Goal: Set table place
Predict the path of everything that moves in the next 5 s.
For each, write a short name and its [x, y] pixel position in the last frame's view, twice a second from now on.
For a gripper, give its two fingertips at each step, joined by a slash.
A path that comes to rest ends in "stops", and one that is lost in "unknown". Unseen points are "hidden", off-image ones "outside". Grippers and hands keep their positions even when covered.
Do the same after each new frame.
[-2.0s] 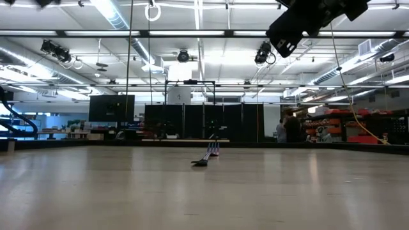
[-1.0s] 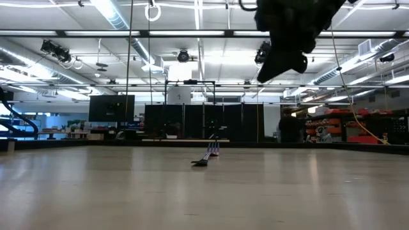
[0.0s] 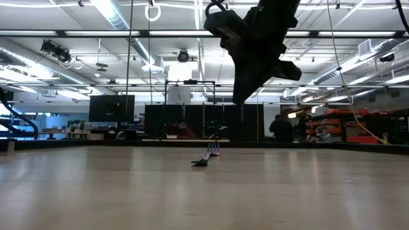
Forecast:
iridescent metal fork: [208, 156] [208, 156] [208, 156] [207, 156] [205, 156] [203, 156] [203, 157] [188, 136] [151, 95] [104, 105] [33, 132]
robot's right gripper: [238, 101]/[238, 101] [223, 112]/[223, 112] [201, 121]/[203, 122] [198, 127]/[210, 132] [203, 150]/[215, 154] [207, 165]/[209, 166] [203, 153]/[204, 153] [190, 136]/[190, 136] [162, 84]/[162, 84] [125, 91]/[125, 91] [60, 108]/[60, 109]

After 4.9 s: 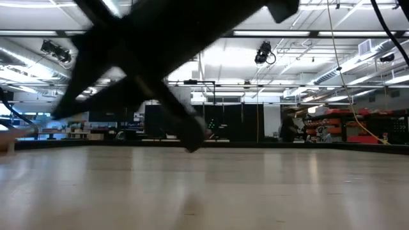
iridescent metal fork: [33, 129] [31, 143] [33, 158] [40, 166] stops
robot's right gripper: [74, 109]/[74, 109] [58, 134]/[58, 134] [55, 135]/[58, 137] [46, 132]/[61, 144] [104, 36]/[106, 38] outside outside outside outside outside outside

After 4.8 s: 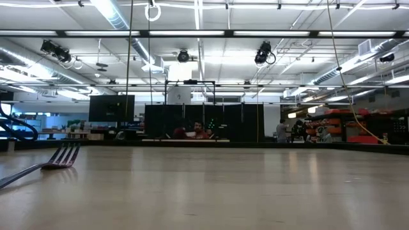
robot's left gripper: outside outside outside outside [82, 11]/[81, 10] [85, 35]/[85, 35] stops
robot's right gripper: outside outside outside outside outside outside [384, 7]/[383, 7] stops

